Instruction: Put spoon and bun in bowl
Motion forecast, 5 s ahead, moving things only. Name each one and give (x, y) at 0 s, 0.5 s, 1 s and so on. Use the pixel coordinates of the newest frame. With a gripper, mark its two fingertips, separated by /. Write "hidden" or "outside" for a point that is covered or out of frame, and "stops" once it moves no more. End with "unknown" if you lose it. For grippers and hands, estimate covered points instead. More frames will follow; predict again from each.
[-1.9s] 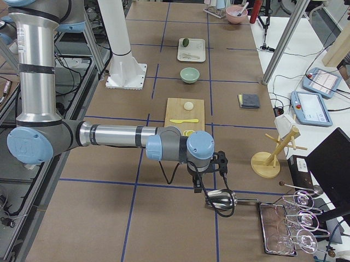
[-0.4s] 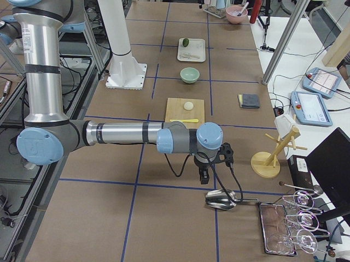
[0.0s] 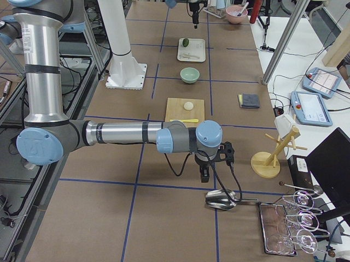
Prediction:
robot's left gripper: (197, 24)/(195, 29) (194, 43)/(193, 48) (191, 51)/(190, 56) (190, 54)/(189, 59) (190, 56)/(189, 59) (190, 56)/(189, 58) (192, 52)/(192, 53) (195, 51)/(195, 52) (196, 58)/(196, 59) (196, 67)/(196, 68) (191, 70)/(191, 72)
robot's right gripper: (201, 159)/(203, 178) (206, 154)/(207, 173) (206, 155)/(206, 174) (205, 155)/(206, 174) (206, 155)/(207, 174) (206, 155)/(207, 174) (207, 152)/(207, 171) (207, 132)/(207, 148) (202, 109)/(201, 123) (199, 99)/(197, 112) (197, 95)/(195, 108)

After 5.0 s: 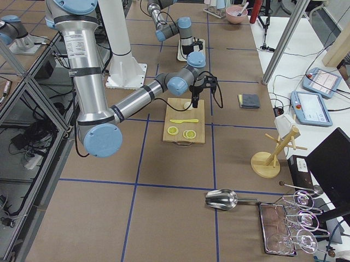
round white bun: (189, 106) (189, 106) (189, 106) (189, 106) (189, 106) (189, 104) (190, 99) (191, 85) (191, 75) (190, 72) (189, 71)
robot's left gripper: (191, 70)/(191, 72) (194, 64)/(194, 68) (205, 47)/(205, 52) (211, 28)/(210, 34) (213, 23)/(212, 29) (213, 23)/(212, 29) (213, 21)/(212, 28) (219, 6)/(216, 13) outside/(215, 4) outside/(215, 2) outside
robot's right gripper: (197, 95)/(195, 108) (195, 94)/(194, 106) (189, 93)/(188, 104) (187, 97)/(186, 108) (188, 101)/(187, 111) (188, 102)/(188, 110) (189, 101)/(189, 103) (192, 83)/(192, 85) (190, 73)/(190, 74) (189, 69)/(189, 70) (189, 68)/(188, 72)

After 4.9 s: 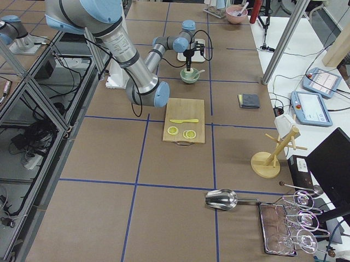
round white bun: (189, 70) (188, 74) (188, 78) stops
robot's left gripper: outside/(215, 0) outside/(214, 0) outside/(214, 0) outside outside outside outside outside stops
robot's right gripper: (188, 69)/(188, 71) (190, 64)/(189, 72) (193, 64)/(193, 72) (198, 74)/(199, 84) (205, 102)/(208, 115) (201, 137)/(205, 153) (197, 151)/(200, 169) (197, 161)/(199, 180) (197, 165)/(198, 185) stops

